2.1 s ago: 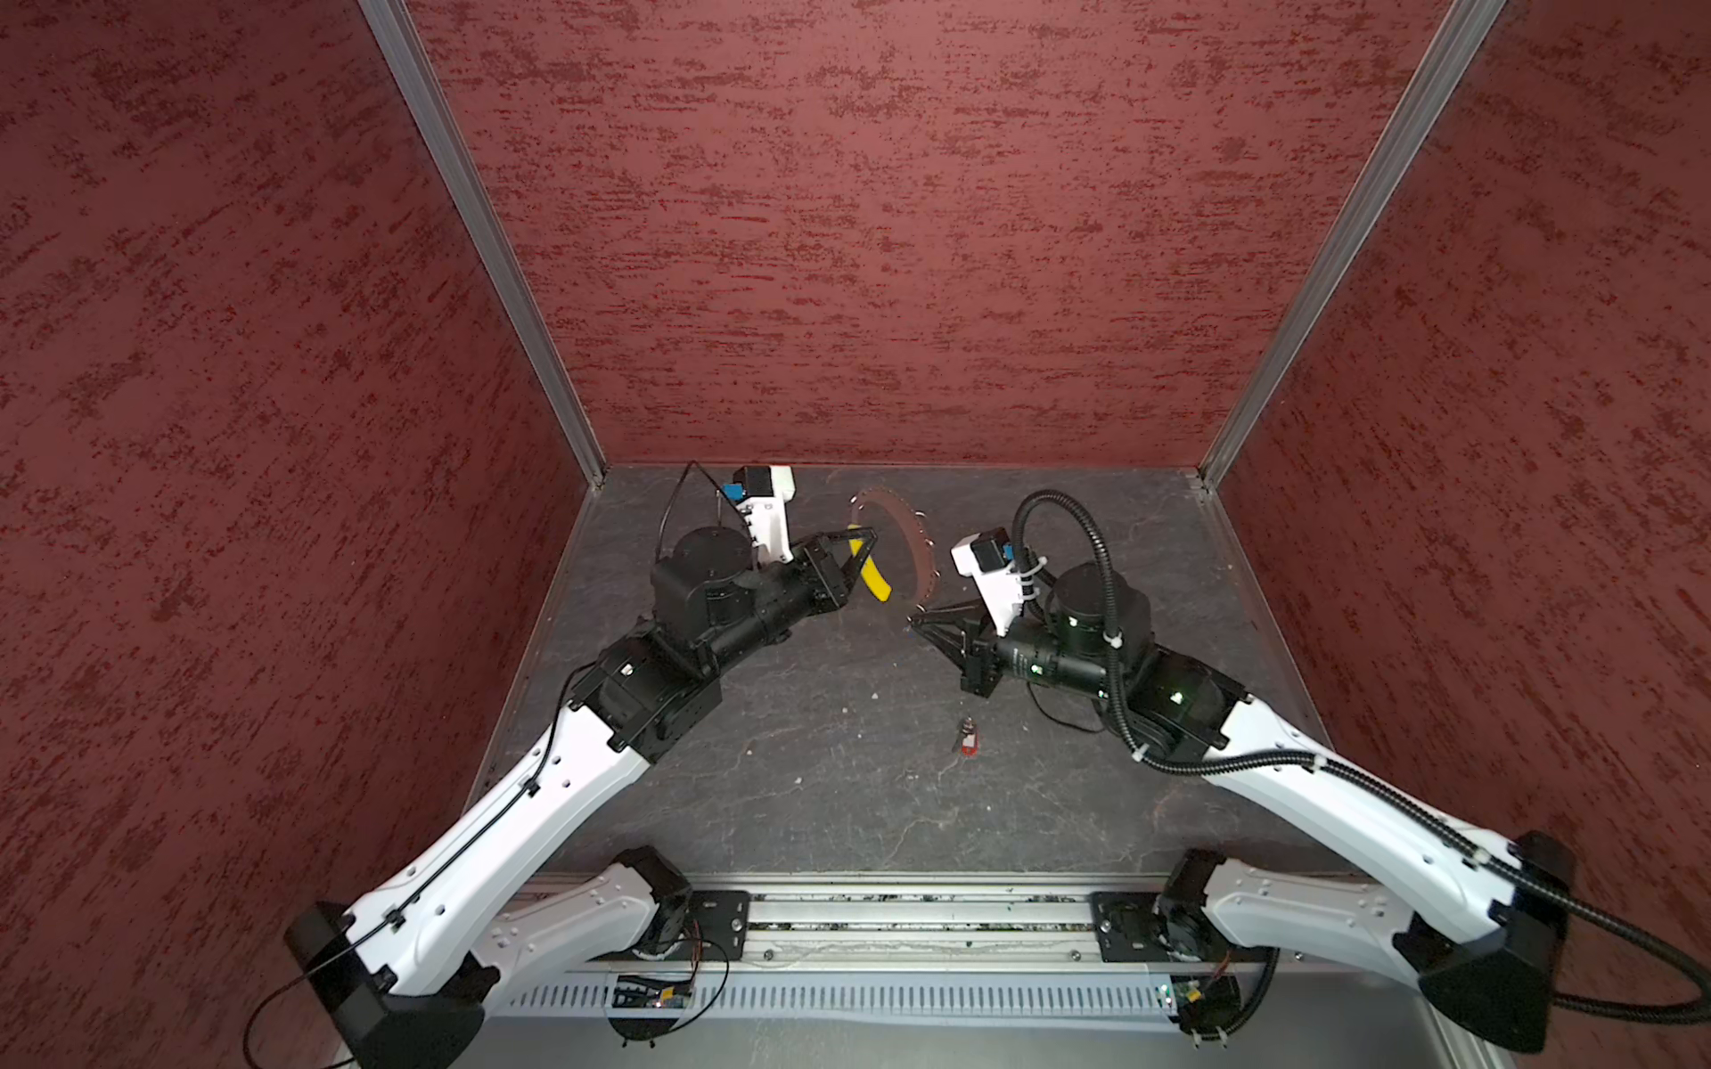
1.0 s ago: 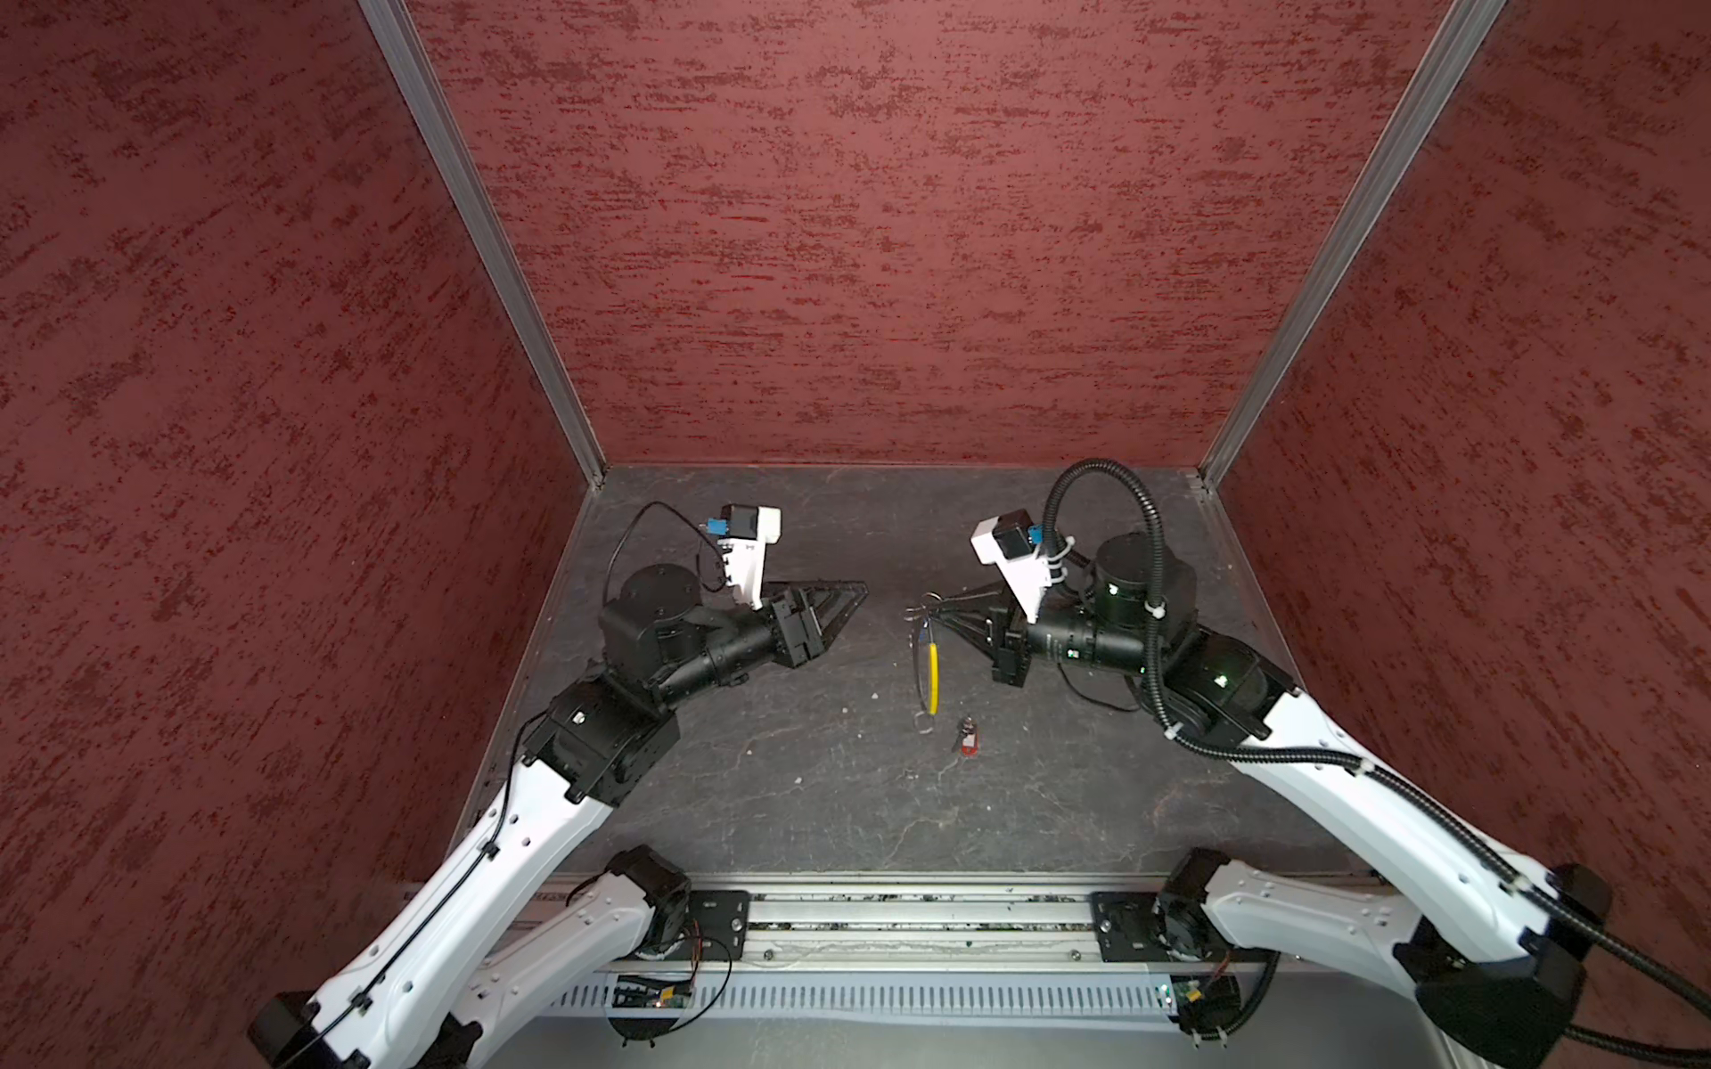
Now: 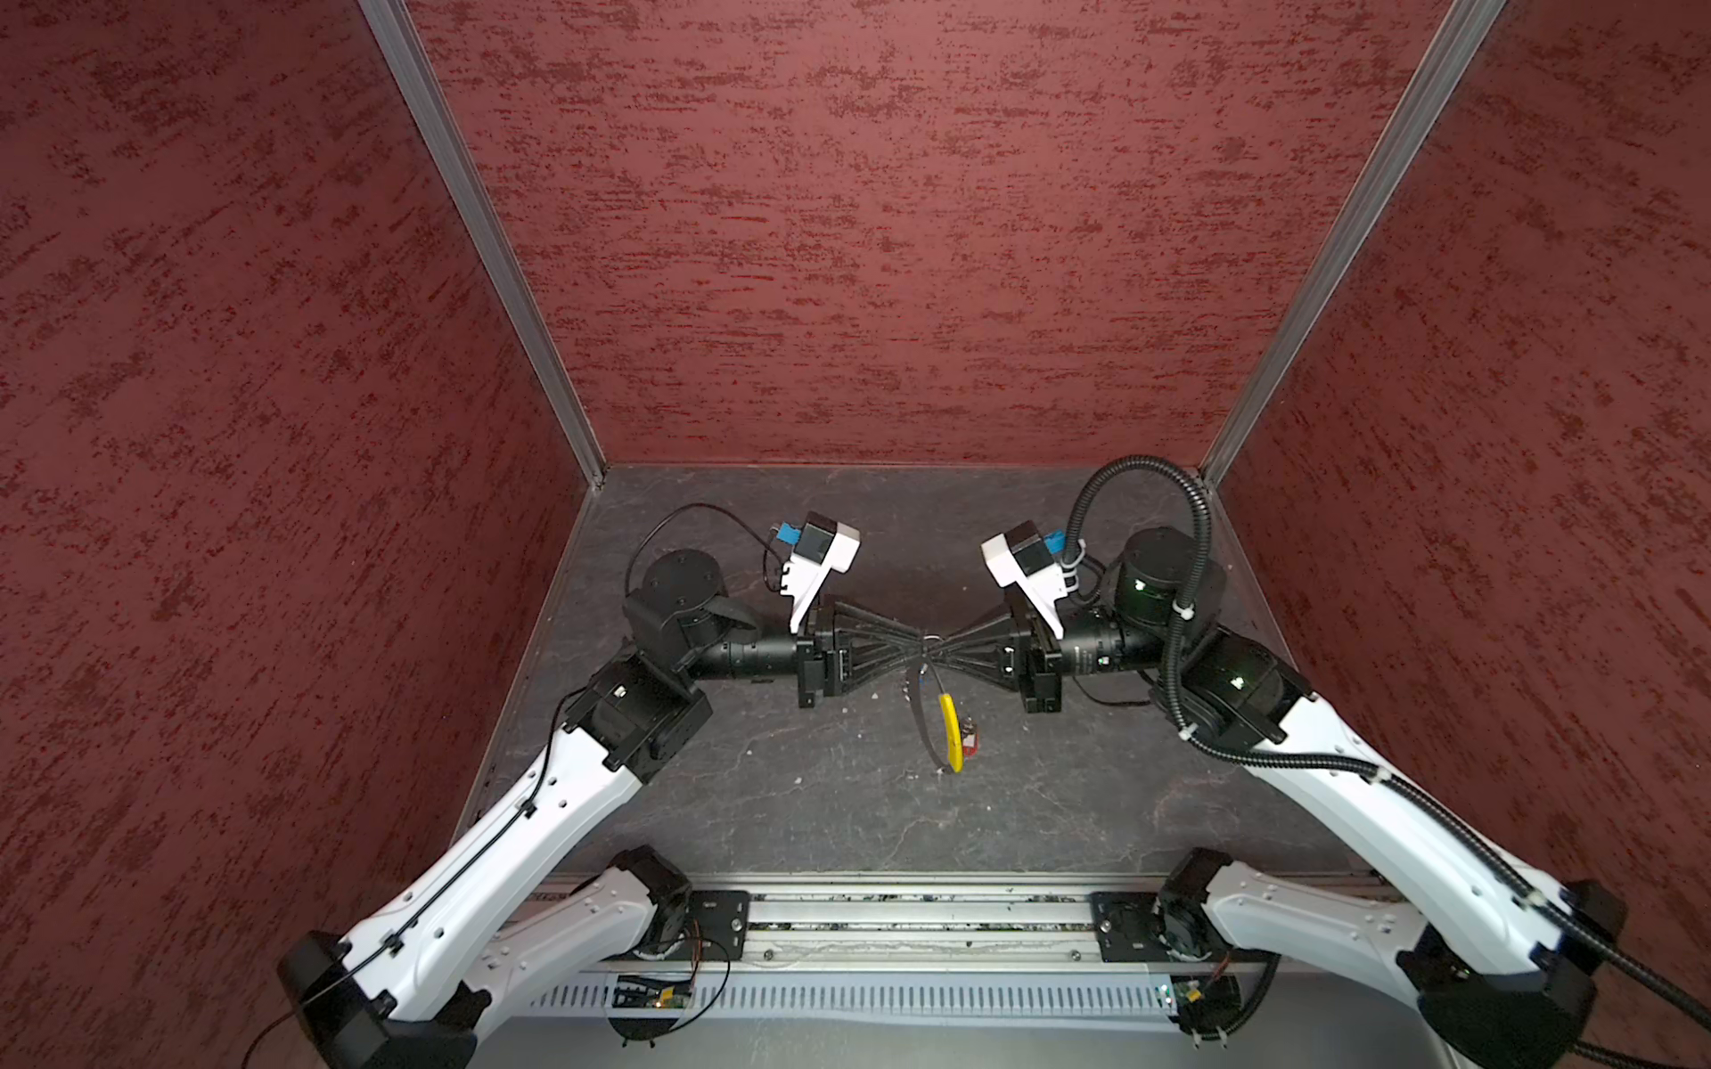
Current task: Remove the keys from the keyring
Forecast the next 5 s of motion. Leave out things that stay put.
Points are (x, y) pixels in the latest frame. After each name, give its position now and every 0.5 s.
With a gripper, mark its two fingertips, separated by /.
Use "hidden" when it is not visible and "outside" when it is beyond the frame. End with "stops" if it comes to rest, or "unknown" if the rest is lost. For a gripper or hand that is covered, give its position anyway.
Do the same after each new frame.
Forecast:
large metal keyring with yellow grip: (933, 714) (927, 709) (923, 706) (925, 708) (922, 710) (910, 716) (917, 711) (914, 714) (898, 710) (938, 708) (918, 712)
robot's left gripper: (918, 639)/(920, 650) (925, 644)/(926, 647) (935, 642)/(935, 643) (933, 643)/(934, 646) (938, 648)/(938, 649) (920, 644)/(920, 645) (917, 642)/(917, 642) (916, 642)/(916, 642) (918, 646)/(918, 647) (914, 655)/(914, 656) (914, 675)/(914, 675)
robot's right gripper: (930, 654)/(930, 654) (928, 652)/(928, 652) (928, 653)/(928, 653) (929, 654)/(929, 654) (933, 656)/(933, 648) (963, 645)/(968, 608) (940, 666)/(941, 629) (920, 692)/(918, 662) (905, 688)/(904, 679) (921, 684)/(921, 683) (933, 675)/(933, 673)

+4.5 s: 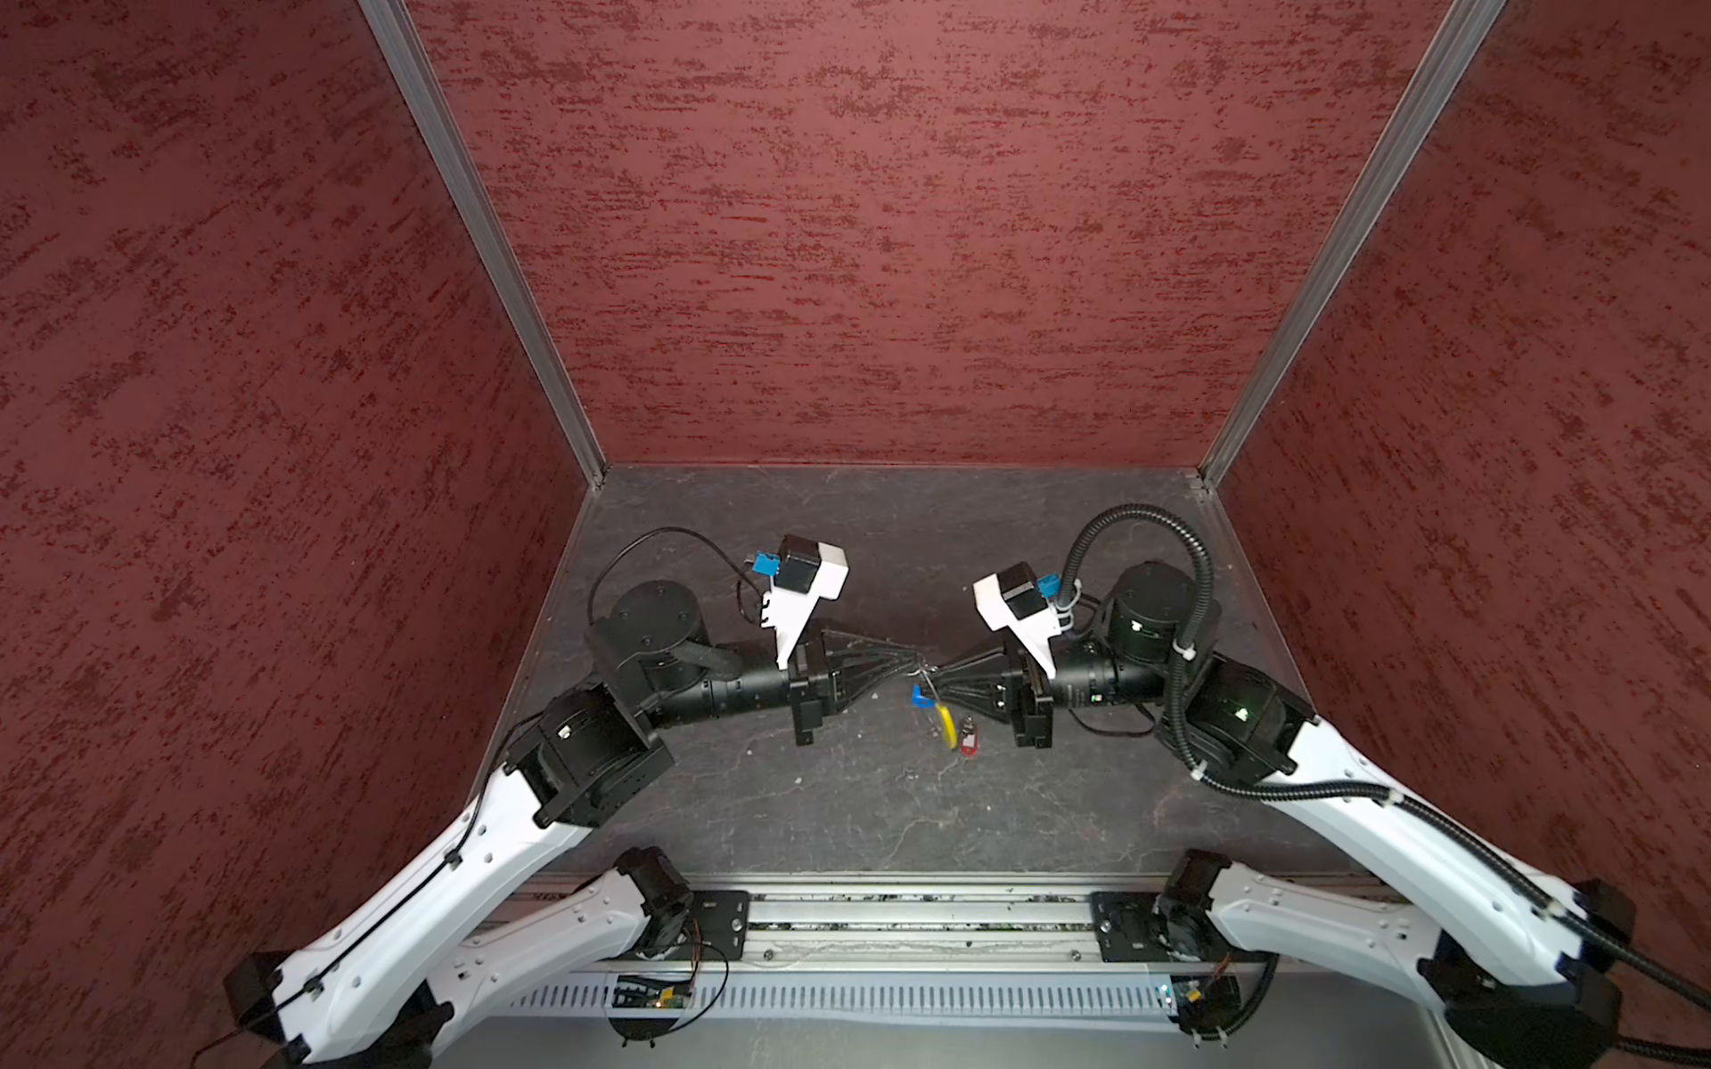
large metal keyring with yellow grip: (938, 708) (918, 712) (921, 744) (932, 770) (908, 734) (920, 747) (908, 753) (904, 764) (902, 750) (892, 726) (893, 746)
key with blue head: (922, 698) (927, 694) (930, 695) (928, 702) (919, 708) (909, 711) (907, 728) (907, 735) (904, 720) stops
robot's left gripper: (914, 655)/(914, 656) (914, 675)/(914, 675) (917, 686)/(917, 686) (916, 689)/(916, 689) (905, 674)/(905, 675) (899, 667)/(899, 667) (900, 676)/(900, 677) (898, 688)/(898, 688) (896, 680)/(896, 680) stops
robot's right gripper: (921, 684)/(921, 683) (933, 675)/(933, 673) (927, 677)/(927, 675) (924, 686)/(924, 685) (915, 690)/(915, 689) (908, 693)/(908, 692) (917, 693)/(917, 679) (933, 694)/(934, 649) (920, 703)/(911, 658) (896, 701)/(892, 681) (891, 685)/(891, 685)

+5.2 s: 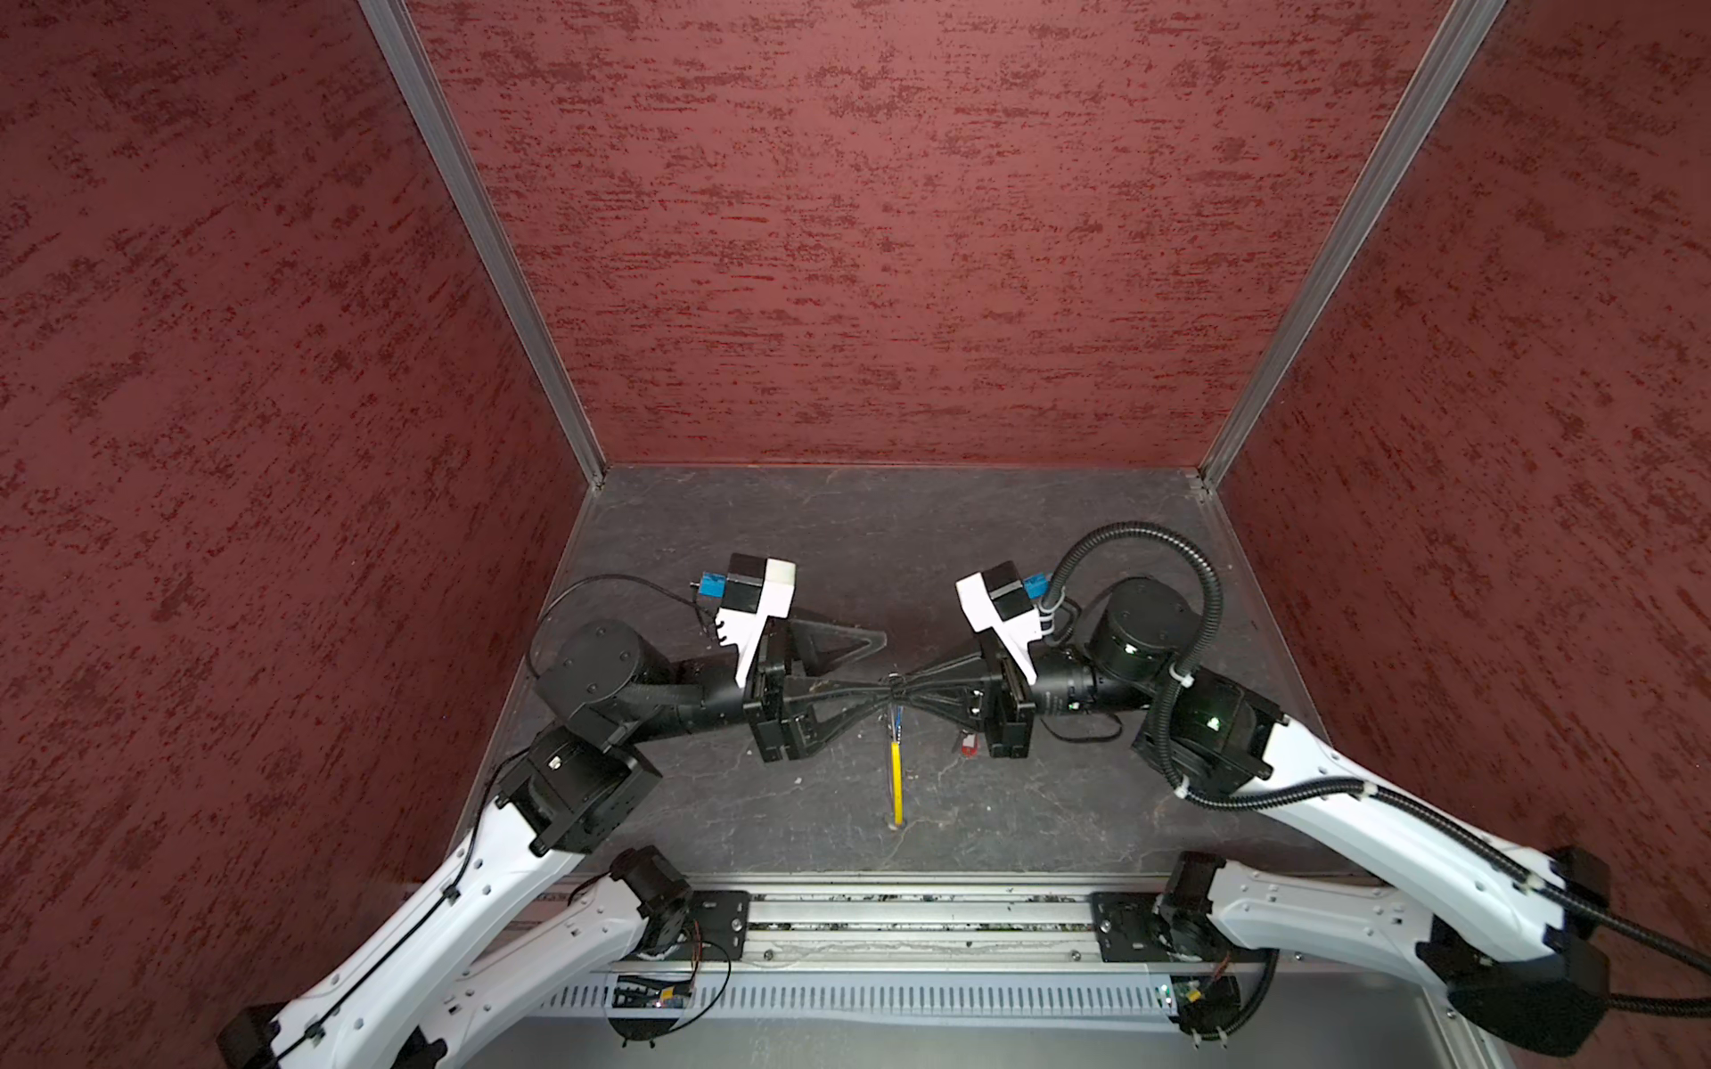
large metal keyring with yellow grip: (896, 759) (907, 742) (909, 729) (912, 730) (912, 707) (914, 681) (916, 655) (919, 617) (924, 624) stops
key with blue head: (898, 727) (907, 723) (913, 718) (920, 709) (922, 688) (920, 654) (917, 617) (928, 599) stops
robot's left gripper: (885, 639)/(890, 690) (892, 645)/(902, 679) (902, 668)/(907, 684) (910, 662)/(913, 674) (917, 653)/(919, 659) (918, 633)/(918, 634) (906, 583)/(906, 583) (916, 567)/(916, 568) stops
robot's right gripper: (891, 691)/(891, 691) (908, 703)/(908, 703) (920, 696)/(920, 696) (920, 682)/(920, 682) (923, 664)/(923, 664) (925, 646)/(926, 640) (944, 605)/(948, 577) (958, 557)/(974, 531) (945, 573)/(949, 542) (945, 579)/(946, 556) (930, 607)/(932, 578)

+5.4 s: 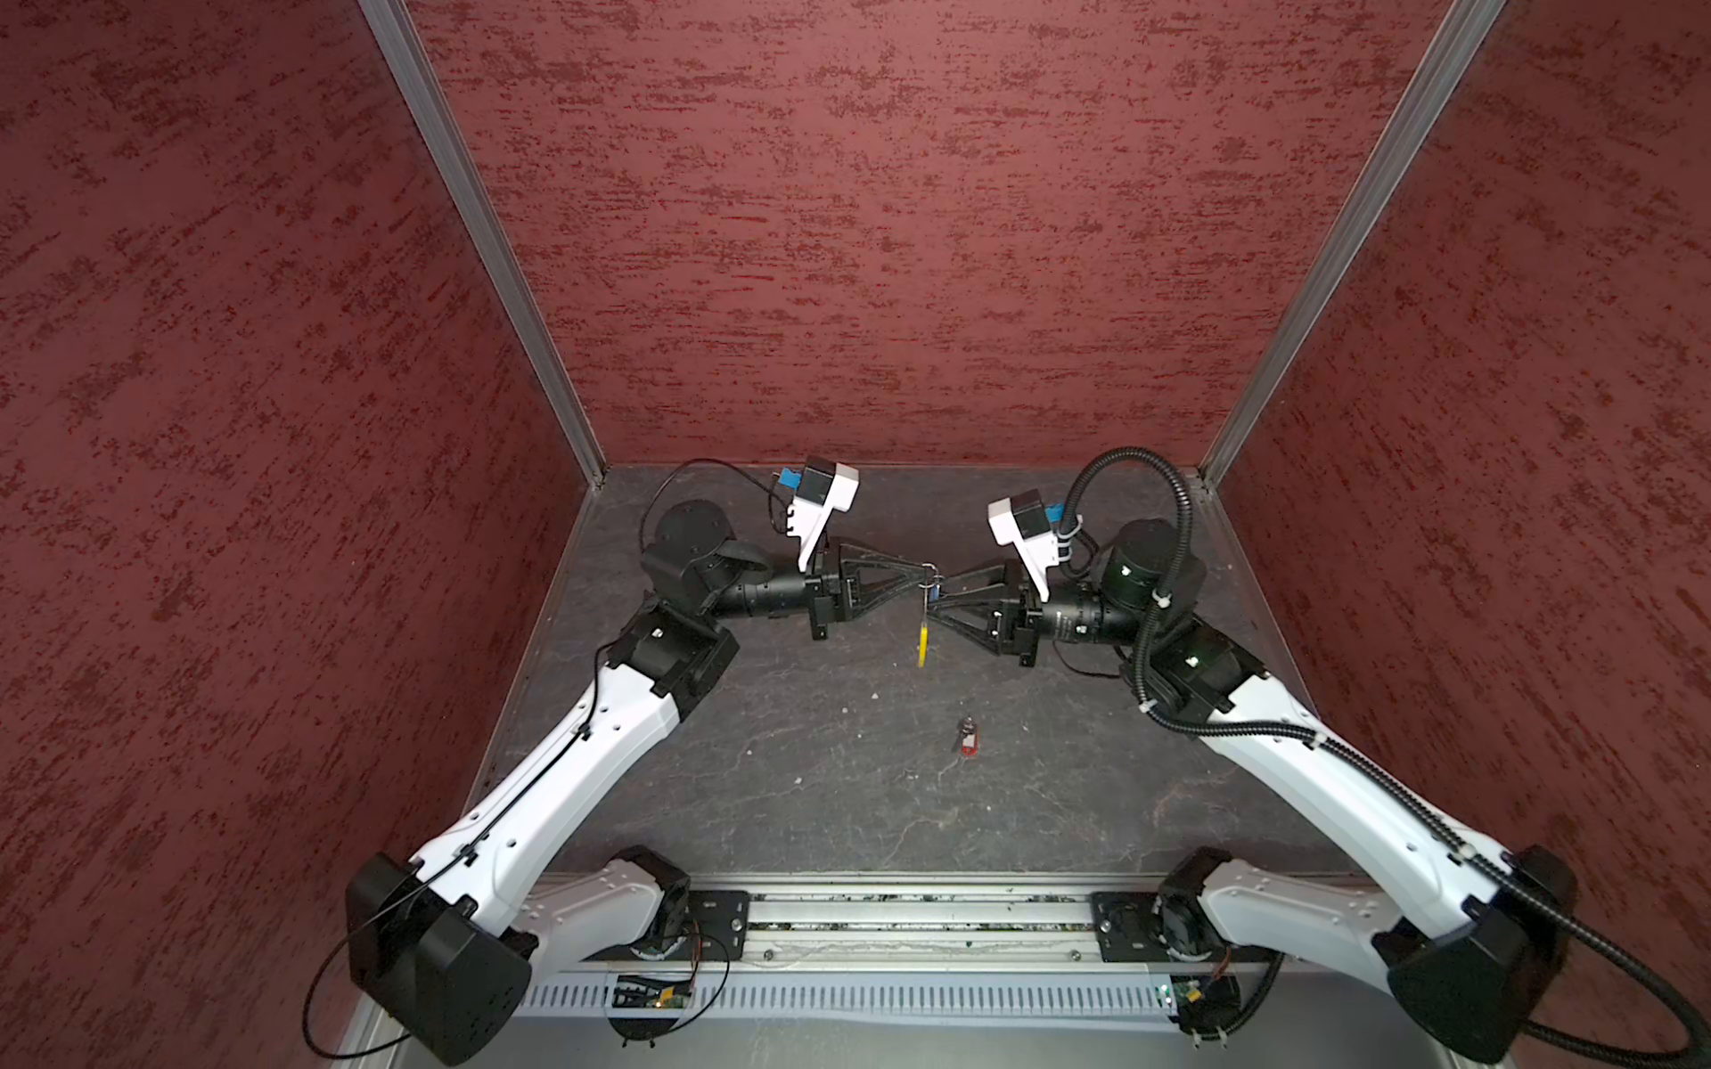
large metal keyring with yellow grip: (922, 623) (920, 639) (890, 633) (906, 635) (916, 632) (922, 640) (929, 648) (934, 654) stops
key with blue head: (933, 599) (930, 596) (922, 596) (912, 610) (916, 613) (927, 619) (937, 625) (944, 630) (946, 634) (948, 636) (934, 636)
robot's left gripper: (922, 572)/(922, 573) (920, 562)/(920, 563) (913, 560)/(913, 561) (906, 569)/(906, 570) (906, 569)/(906, 570) (908, 568)/(908, 569) (902, 553)/(906, 582) (929, 582)/(932, 602) (936, 601)/(938, 609) stops
robot's right gripper: (926, 606)/(927, 590) (922, 608)/(923, 598) (915, 611)/(917, 598) (936, 577)/(943, 543) (921, 580)/(920, 561) (918, 575)/(918, 570) (927, 579)/(927, 579) (947, 601)/(947, 601) (946, 606)/(946, 606) (945, 606)/(945, 606) (959, 601)/(967, 567)

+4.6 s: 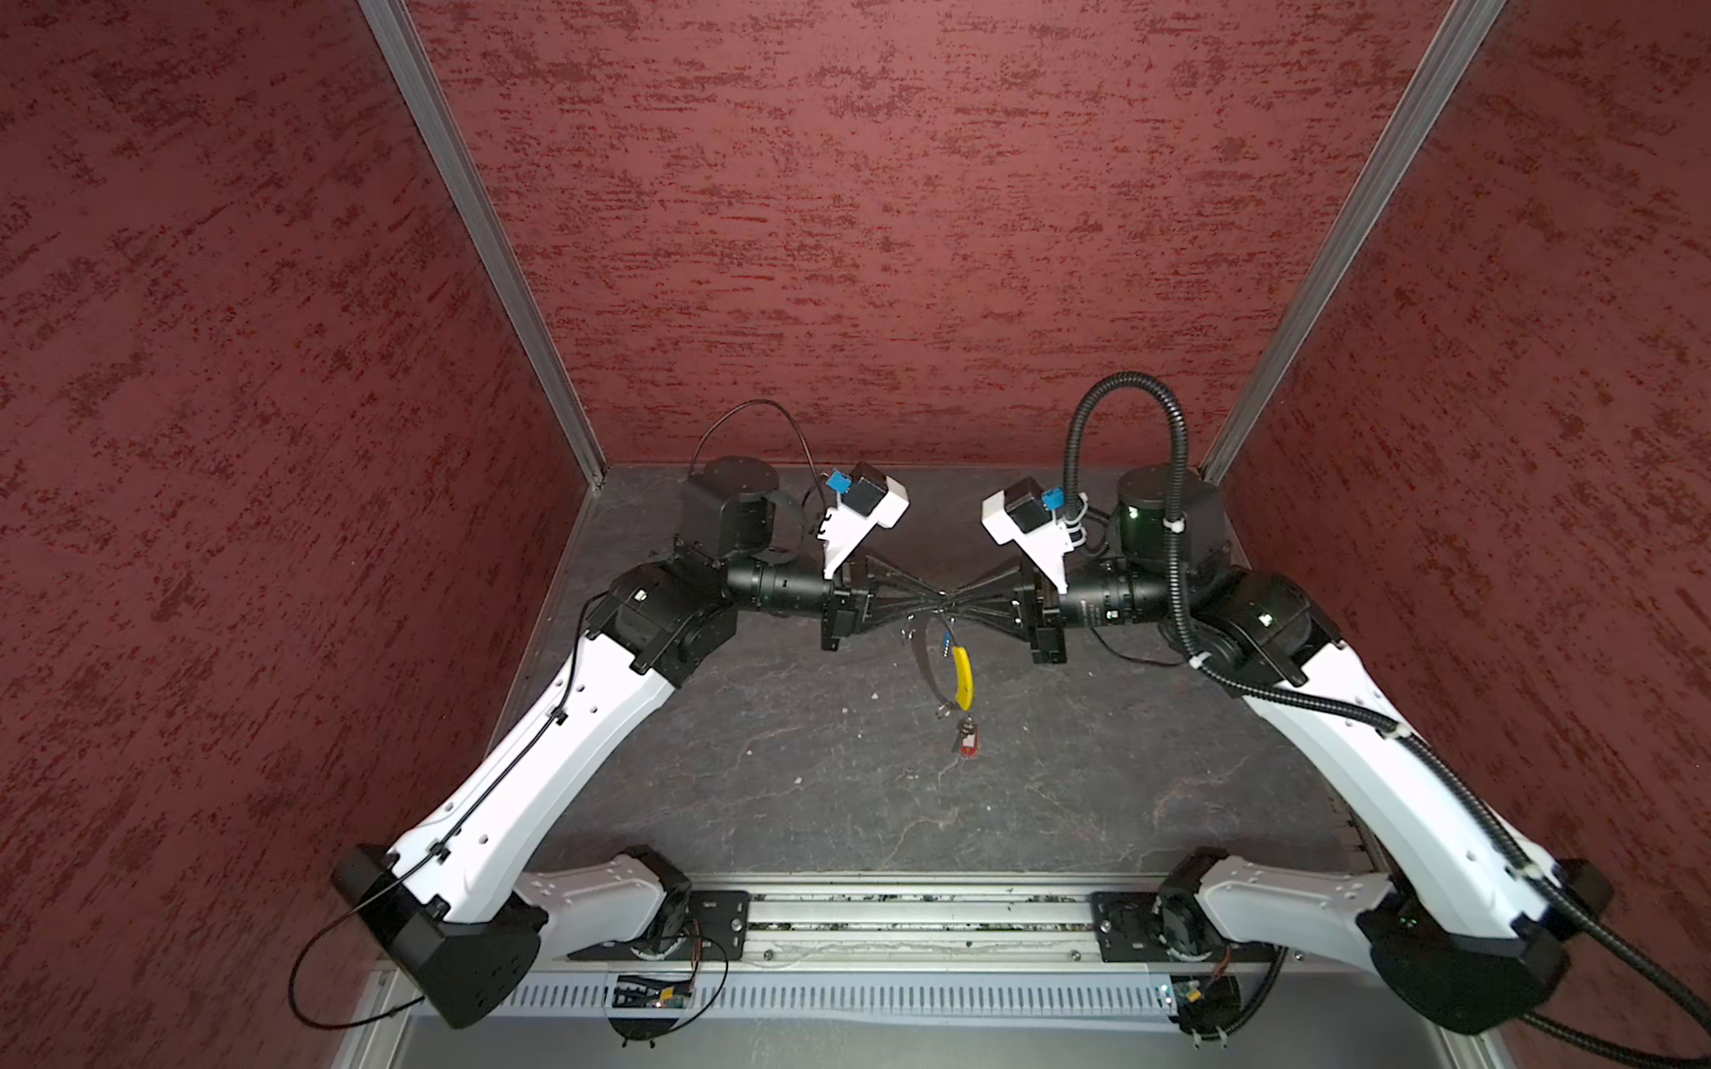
large metal keyring with yellow grip: (941, 663) (925, 665) (917, 649) (921, 649) (920, 648) (897, 645) (894, 648) (908, 651) (906, 647) (893, 641) (914, 644)
key with blue head: (949, 636) (930, 636) (930, 625) (927, 627) (924, 629) (919, 631) (913, 629) (909, 619) (909, 615) (893, 620) (914, 620)
robot's left gripper: (939, 601)/(939, 602) (930, 600)/(930, 600) (928, 588)/(928, 588) (923, 581)/(923, 581) (918, 577)/(918, 577) (911, 576)/(911, 577) (911, 579)/(911, 579) (909, 579)/(909, 580) (908, 571)/(908, 572) (908, 570)/(908, 570) (892, 560)/(896, 585)
robot's right gripper: (945, 604)/(945, 604) (963, 598)/(971, 562) (952, 602)/(955, 567) (936, 610)/(938, 587) (934, 603)/(934, 603) (925, 605)/(925, 605) (924, 616)/(926, 600) (935, 585)/(939, 554) (916, 581)/(916, 568) (910, 584)/(910, 584) (917, 595)/(917, 595)

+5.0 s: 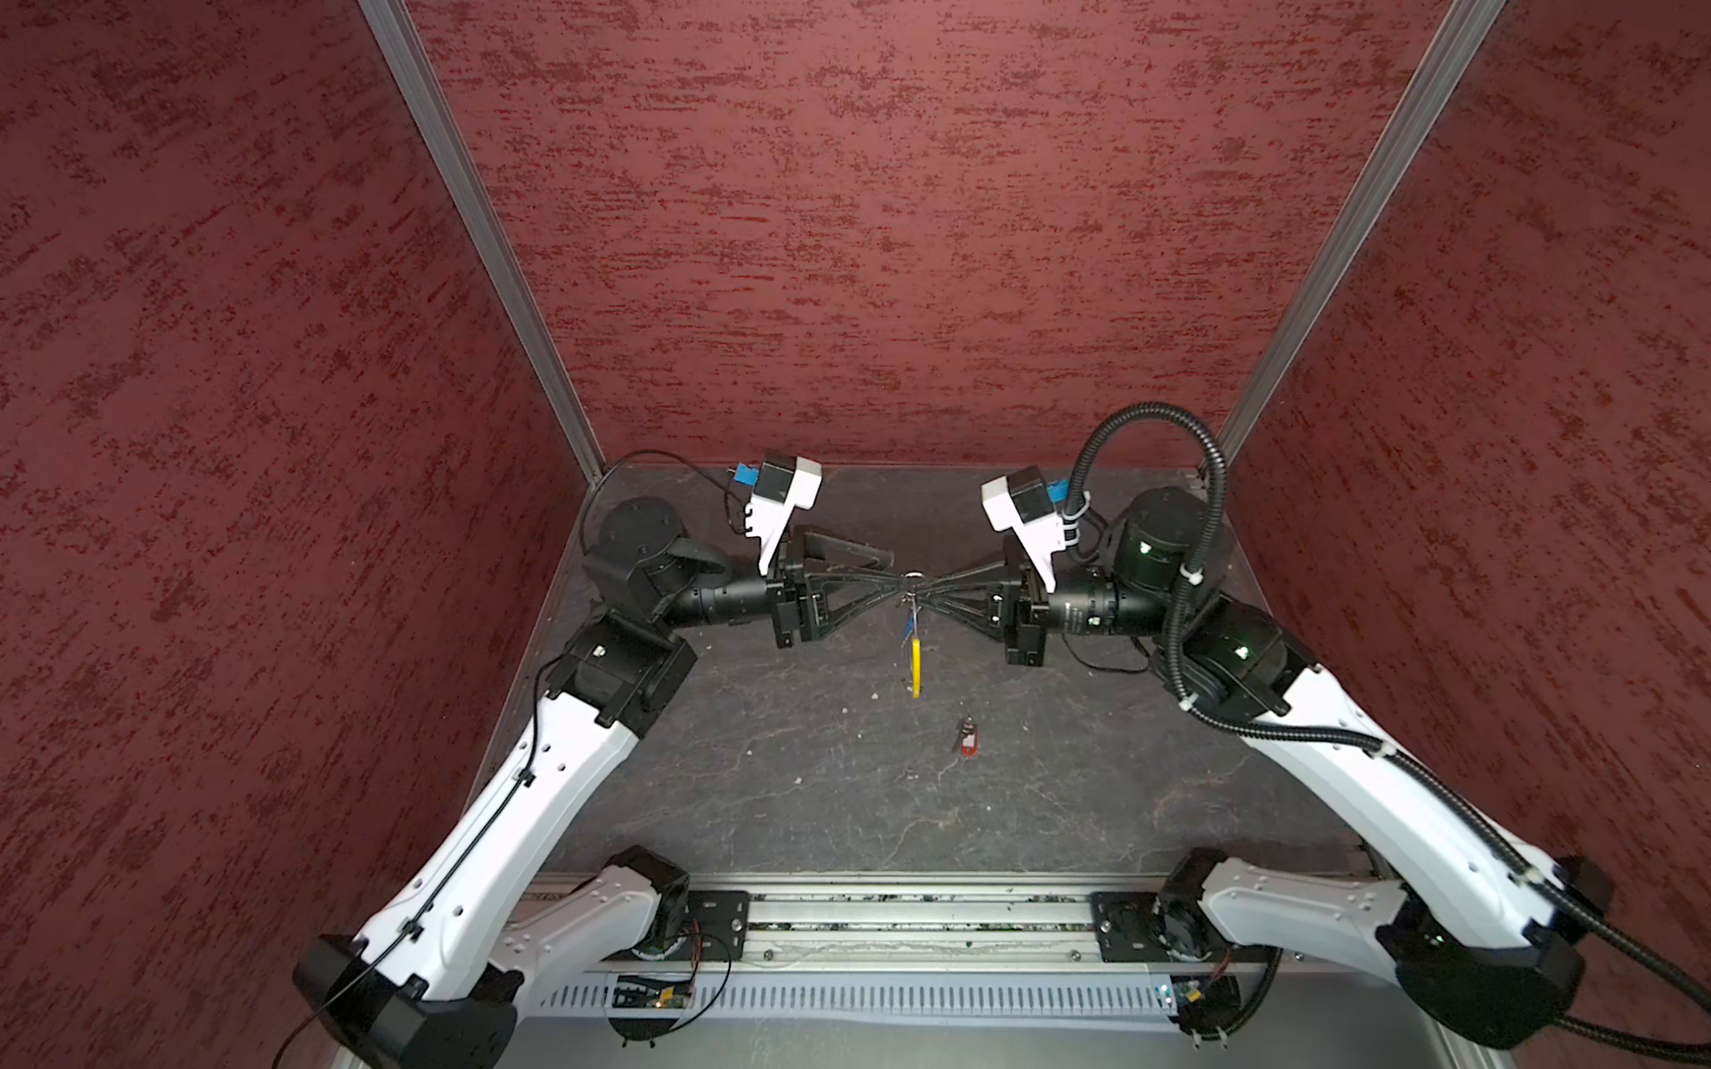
robot's left gripper: (892, 560)/(896, 585) (897, 592)/(901, 609) (912, 606)/(914, 613) (916, 609)/(918, 614) (918, 606)/(918, 606) (898, 580)/(898, 580) (899, 565)/(899, 565) stops
robot's right gripper: (917, 595)/(917, 595) (918, 616)/(918, 616) (922, 626)/(922, 626) (922, 620)/(922, 620) (920, 620)/(920, 618) (938, 622)/(950, 588) (920, 599)/(929, 559) (905, 608)/(908, 579) (907, 599)/(907, 597) (899, 603)/(899, 602) (887, 615)/(887, 614)

